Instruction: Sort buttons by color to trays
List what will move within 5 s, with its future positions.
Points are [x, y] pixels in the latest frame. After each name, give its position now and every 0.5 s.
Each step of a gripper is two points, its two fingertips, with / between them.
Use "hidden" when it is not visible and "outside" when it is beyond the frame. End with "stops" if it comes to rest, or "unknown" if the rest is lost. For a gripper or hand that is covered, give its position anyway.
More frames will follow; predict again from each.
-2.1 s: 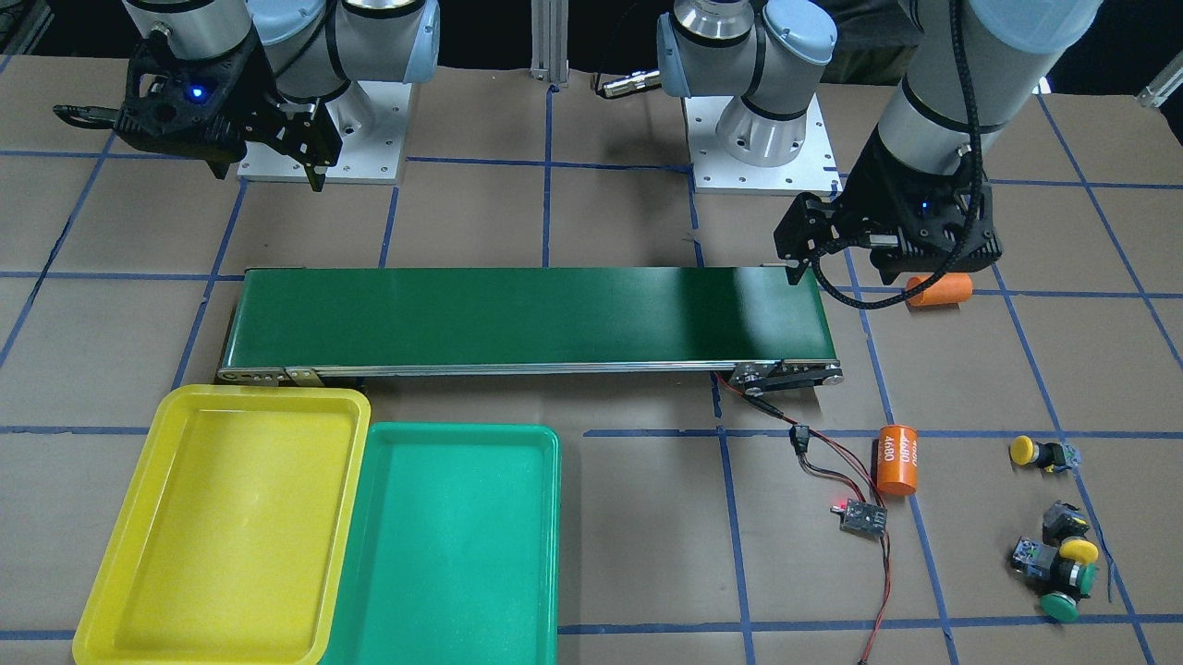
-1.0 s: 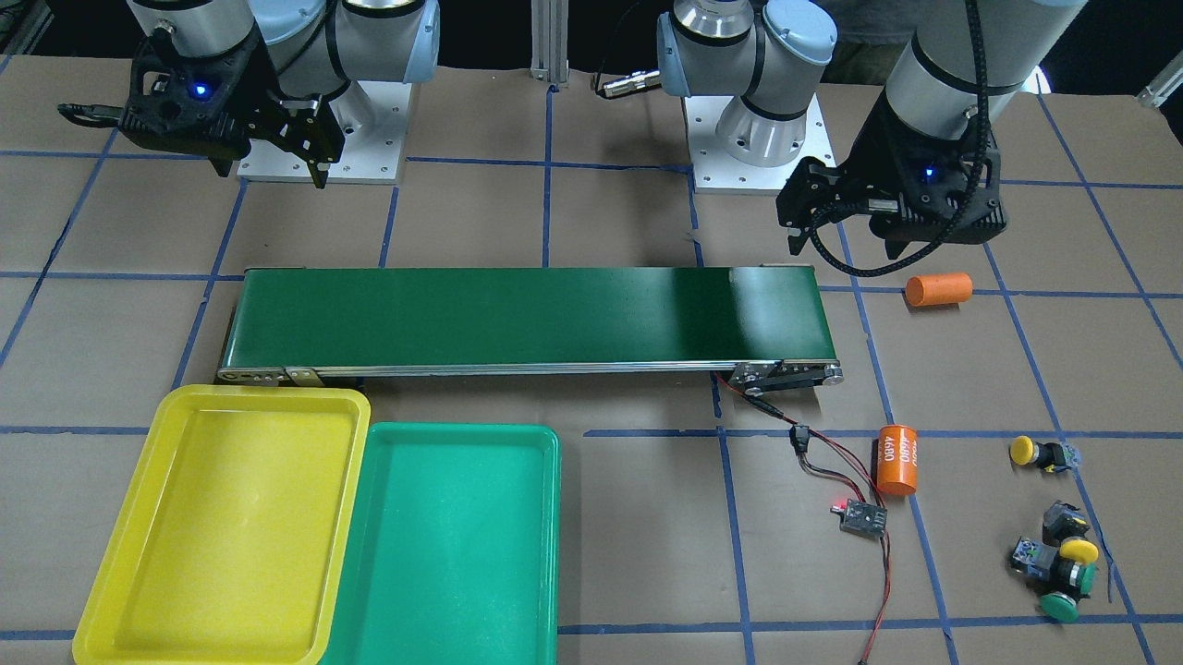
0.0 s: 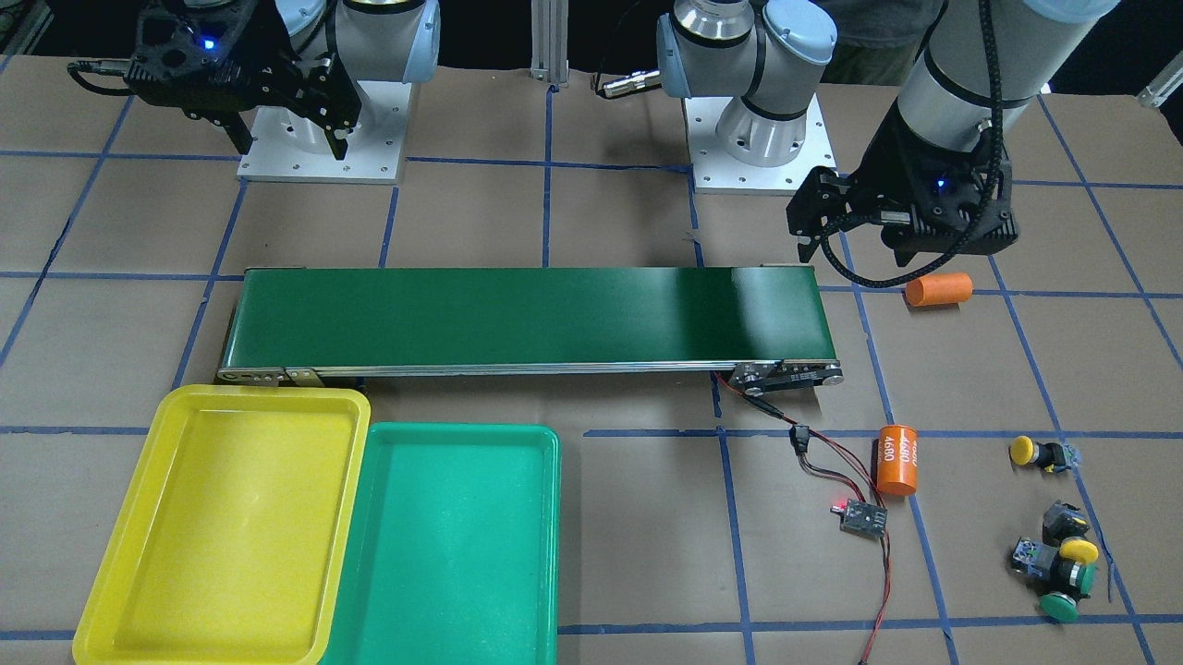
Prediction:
orange cylinder with white print: [896, 458] [896, 458] [896, 458] [896, 458] [882, 428] [867, 397] [837, 368] [792, 339] [746, 310] [725, 301] [712, 299]
robot's left gripper: [892, 262]/[804, 258] [933, 325]/[852, 316] [952, 447]/[881, 424] [937, 477]/[873, 453] [914, 469]/[867, 450] [908, 418]/[874, 402] [798, 336]/[772, 308] [759, 300]/[742, 270] [749, 307]/[734, 278] [777, 312]/[748, 257] [890, 313]/[852, 259]

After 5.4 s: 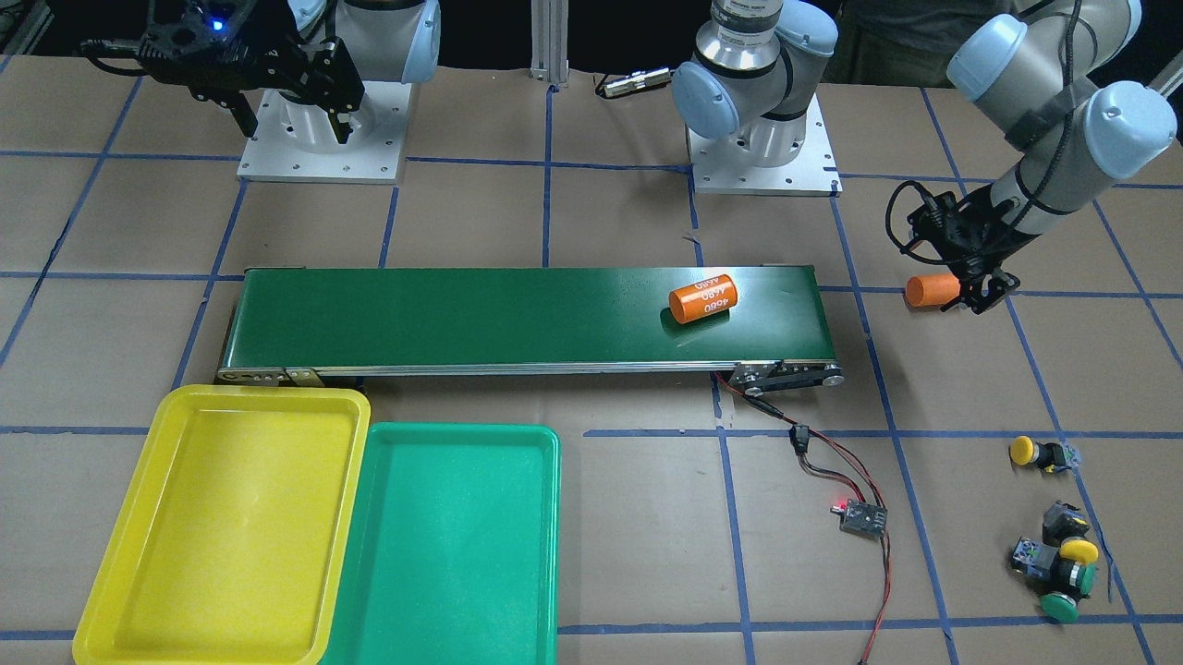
orange cylinder with white print: [702, 297] [690, 299] [678, 300] [665, 301] [653, 301] [642, 302] [631, 303] [617, 304] [604, 304] [591, 305] [577, 305]
plain orange cylinder: [937, 288] [937, 288] [936, 288] [935, 287] [907, 285] [847, 282] [786, 279] [767, 295] [750, 313] [734, 317] [719, 308]
robot's left gripper: [939, 308]/[903, 256] [955, 315]/[922, 265] [942, 315]/[911, 267] [933, 314]/[905, 268] [920, 306]/[904, 281] [850, 310]/[839, 282] [762, 299]/[757, 270] [751, 303]/[742, 258] [854, 329]/[822, 275] [1001, 388]/[949, 333] [1073, 454]/[1040, 391]
robot's right gripper: [341, 141]/[256, 134] [341, 141]/[256, 134] [341, 141]/[256, 134] [342, 142]/[257, 135] [342, 141]/[258, 134] [345, 143]/[261, 137] [334, 143]/[249, 134] [337, 147]/[252, 139] [332, 159]/[246, 151] [335, 171]/[250, 164] [349, 171]/[265, 168]

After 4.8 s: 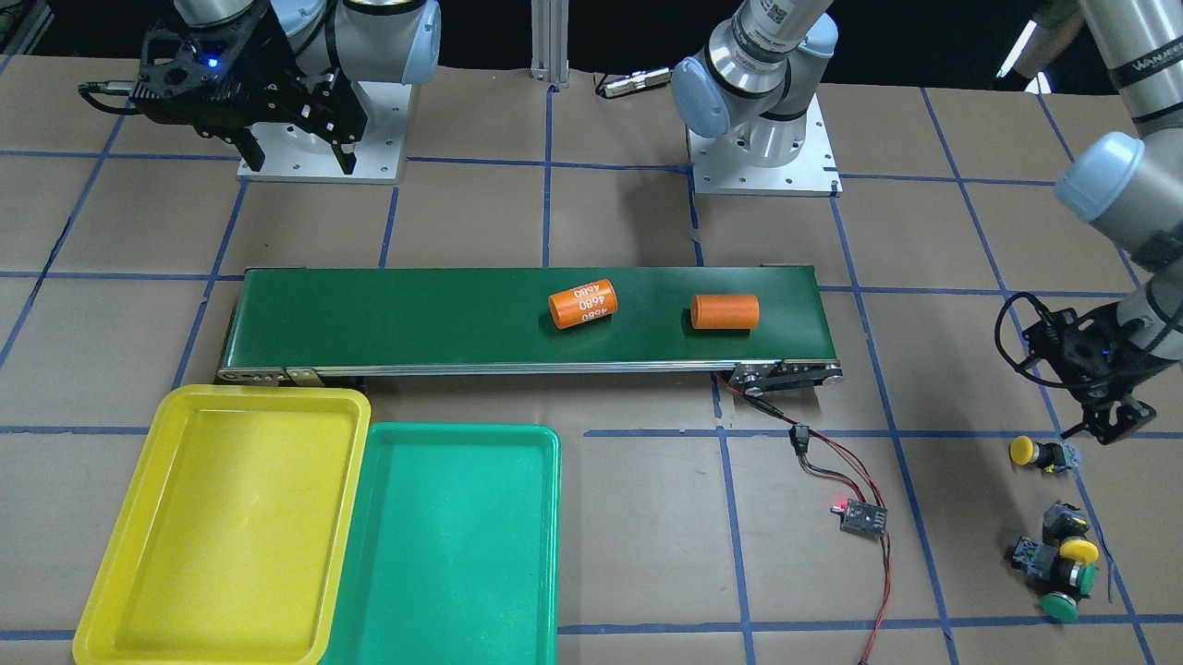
orange cylinder with white print: [582, 305] [569, 305] [561, 305] [548, 305] [535, 305] [522, 305] [507, 305] [491, 305] [476, 305] [463, 305] [449, 305]
plain orange cylinder: [725, 312] [711, 300] [704, 304] [691, 306] [677, 307] [666, 308] [651, 308] [635, 308] [621, 309] [607, 310] [594, 310]
yellow push button: [1042, 453] [1042, 453] [1042, 453] [1039, 448] [1029, 424] [1008, 377] [914, 346] [821, 316] [773, 304] [757, 307] [742, 308]
robot's left gripper: [1058, 431]/[1014, 371] [1072, 478]/[1052, 415] [1070, 492]/[1051, 431] [1055, 481]/[1042, 440] [1034, 434]/[1024, 407] [972, 362]/[961, 334] [863, 316]/[847, 291] [806, 309]/[789, 285] [792, 317]/[771, 288] [855, 336]/[808, 288] [1035, 408]/[968, 364]
robot's right gripper: [347, 172]/[263, 168] [347, 171]/[263, 167] [326, 174]/[240, 165] [324, 176]/[238, 166] [323, 174]/[237, 165] [322, 174]/[236, 164] [320, 175]/[245, 168] [310, 180]/[260, 174] [326, 176]/[241, 166] stops

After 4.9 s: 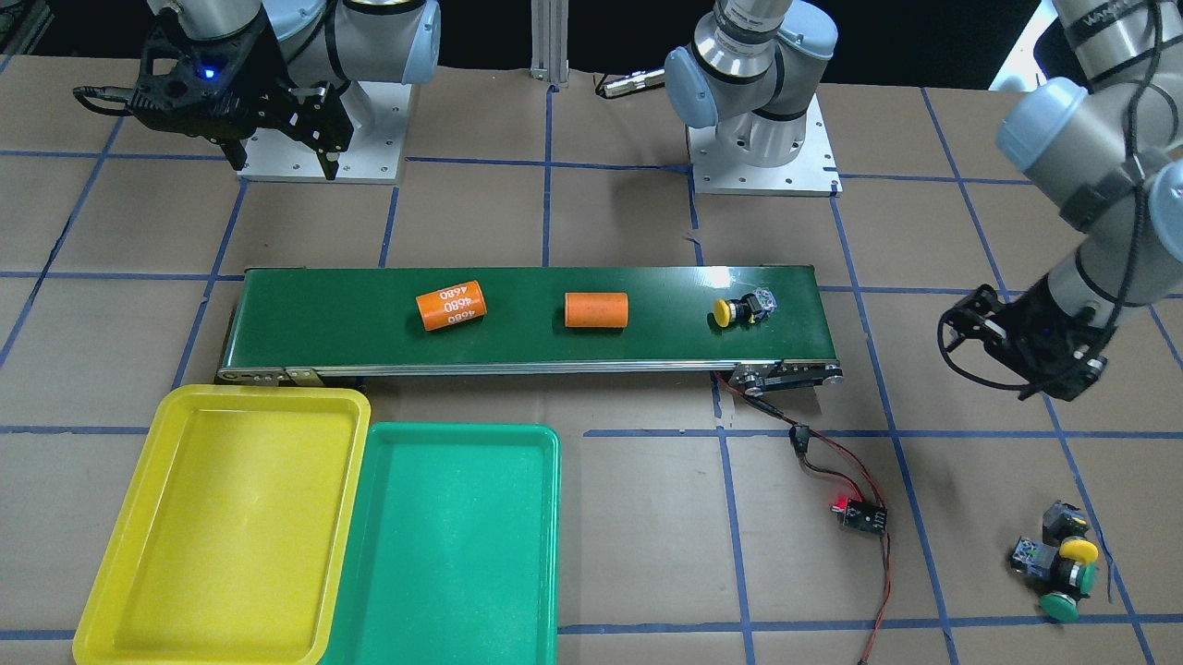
orange cylinder with white print: [451, 305] [437, 305] [423, 305] [407, 305] [391, 305] [376, 305] [361, 305] [347, 305] [333, 306] [318, 307] [304, 307]
plain orange cylinder: [595, 310] [582, 310] [568, 310] [554, 310] [539, 310] [524, 310] [509, 310] [495, 310] [481, 310] [466, 310] [451, 310]
yellow push button: [743, 308] [730, 308] [718, 308] [705, 309] [691, 310] [676, 310] [662, 310] [649, 310] [635, 310] [621, 310] [607, 310]
yellow push button: [1070, 532] [1070, 532] [1070, 532] [1072, 530] [1064, 515] [993, 442] [837, 349] [763, 314] [728, 307] [703, 303] [690, 303]
green push button: [1050, 565] [1050, 565] [1050, 565] [1042, 558] [1023, 542] [982, 512] stops
robot's left gripper: [1016, 395]/[951, 351] [1140, 513]/[1064, 468] [1130, 536]/[1059, 497] [1093, 544]/[1031, 510] [1069, 528]/[1045, 516] [995, 449]/[970, 439] [831, 349]/[807, 344] [743, 294]/[721, 290] [755, 299]/[710, 290] [879, 359]/[810, 353] [1011, 474]/[942, 476]
robot's right gripper: [329, 177]/[245, 168] [329, 178]/[249, 170] [326, 181]/[255, 172] [332, 179]/[249, 169] [332, 179]/[249, 168] [330, 181]/[254, 171] [319, 183]/[269, 177] [332, 179]/[250, 168] stops

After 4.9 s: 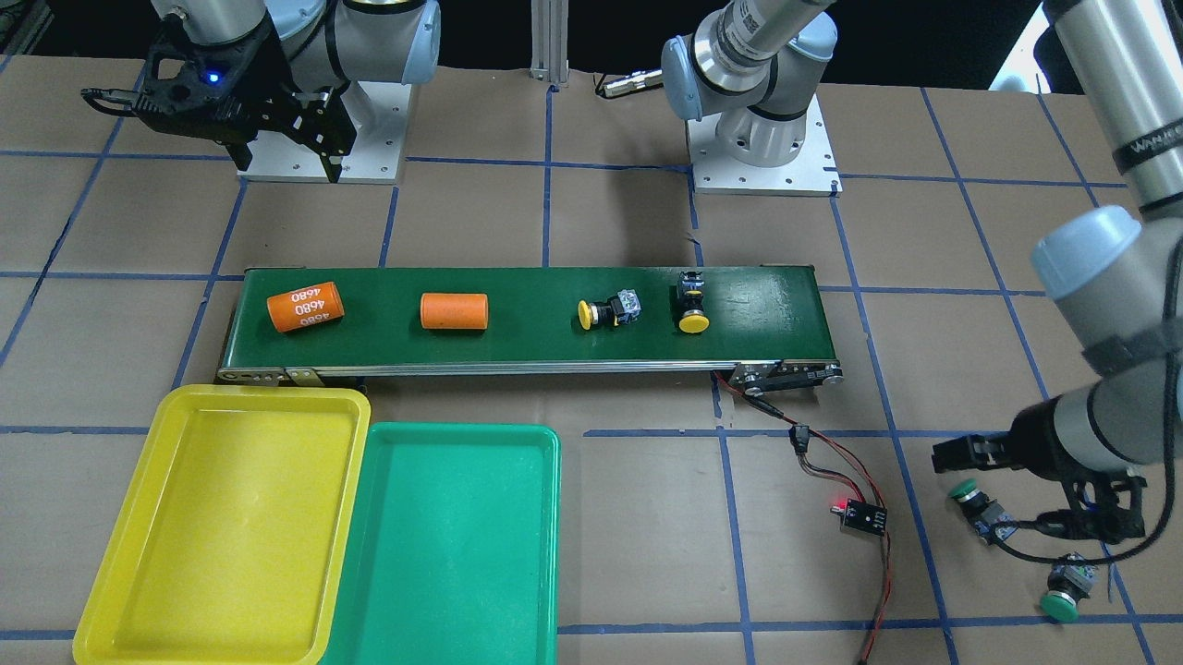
orange cylinder with white print: [305, 307] [292, 307] [280, 307] [264, 307] [246, 307] [228, 307] [181, 342] [147, 368] stops
plain orange cylinder: [453, 310] [441, 310] [429, 310] [415, 311] [399, 311] [382, 312] [367, 312] [353, 312] [340, 312] [325, 312] [311, 312]
yellow push button: [608, 310] [596, 311] [584, 312] [571, 312] [556, 312] [541, 312] [527, 312] [514, 312] [499, 312] [486, 312] [473, 312]
yellow push button: [691, 303] [679, 303] [667, 303] [654, 303] [639, 304] [624, 305] [611, 305] [598, 305] [585, 305] [572, 305] [559, 305]
green push button: [982, 512] [982, 512] [982, 512] [932, 473] [838, 400] [743, 326] [723, 310] [720, 310] [715, 310] [704, 310] [691, 310]
robot's left gripper: [1000, 461]/[931, 463] [1022, 527]/[958, 534] [1020, 521]/[963, 528] [989, 508]/[962, 511] [915, 411]/[887, 410] [764, 316]/[735, 314] [724, 312]/[696, 307] [743, 314]/[715, 309] [782, 326]/[719, 314] [939, 400]/[866, 387] [1084, 526]/[1010, 495]
robot's right gripper: [333, 179]/[250, 168] [334, 178]/[253, 164] [333, 186]/[254, 170] [333, 233]/[254, 217] [332, 241]/[253, 224] [333, 243]/[259, 220] [353, 263]/[302, 222] [408, 297]/[369, 250] [428, 323]/[397, 271] [432, 341]/[405, 287] [449, 362]/[424, 308]

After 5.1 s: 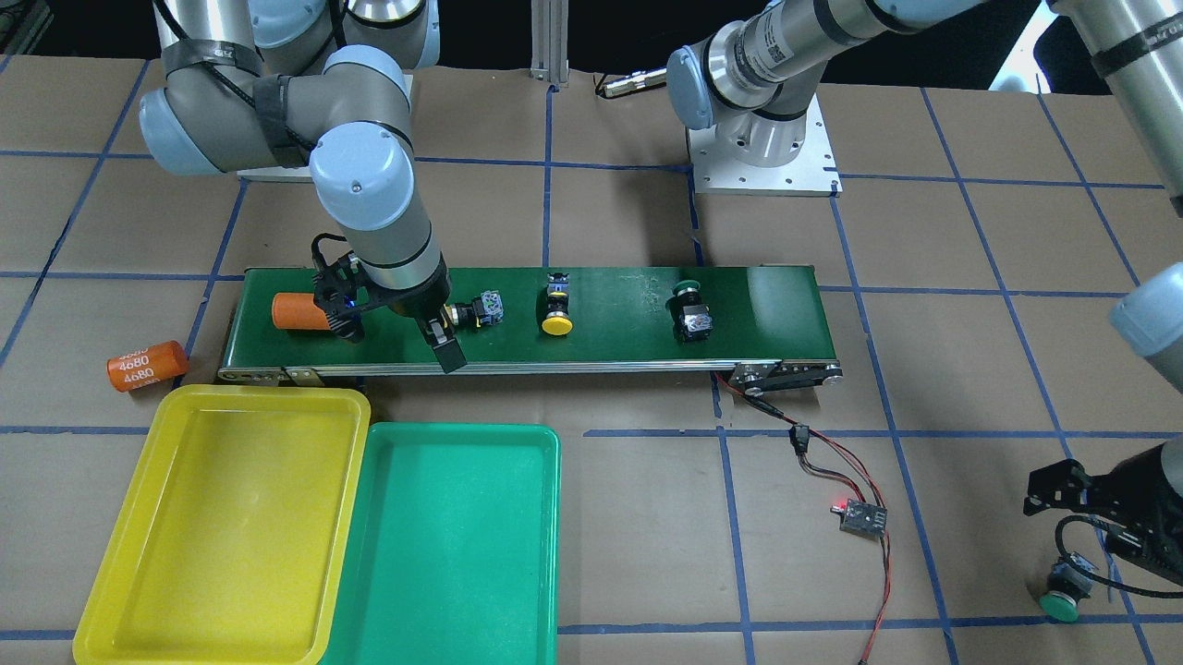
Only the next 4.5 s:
plain orange cylinder: [309, 312] [300, 312] [283, 312] [266, 312] [250, 312] [234, 312] hidden hidden hidden [207, 331]
yellow push button: [471, 312] [461, 312] [446, 317] [430, 323] [349, 388] [240, 477] [225, 523] [231, 543] stops
yellow push button: [556, 305] [546, 305] [531, 305] [515, 305] [501, 305] [487, 305] [474, 305] [459, 305] [444, 306] [428, 307]
green push button: [689, 310] [681, 310] [667, 310] [653, 310] [639, 310] [626, 310] [612, 310] [598, 310] [582, 310] [567, 310]
green push button: [1067, 586] [1067, 586] [1064, 585] [1062, 584] [1005, 532] [925, 458] [826, 394] [752, 351] [725, 334] [699, 317]
robot's left gripper: [1099, 544]/[1024, 509] [1141, 624]/[1066, 577] [1094, 604]/[1029, 563] [1077, 581]/[1034, 555] [1054, 551]/[1026, 534] [941, 447]/[912, 436] [809, 351]/[779, 348] [743, 322]/[715, 324] [717, 303]/[689, 304] [727, 294]/[677, 296]
robot's right gripper: [453, 362]/[428, 308] [460, 353]/[435, 299] [457, 345]/[436, 299] [439, 339]/[427, 317] [365, 376]/[352, 353] [230, 494]/[216, 468] [245, 514]/[213, 463] [341, 399]/[289, 357] [409, 342]/[337, 327] [420, 322]/[349, 316]

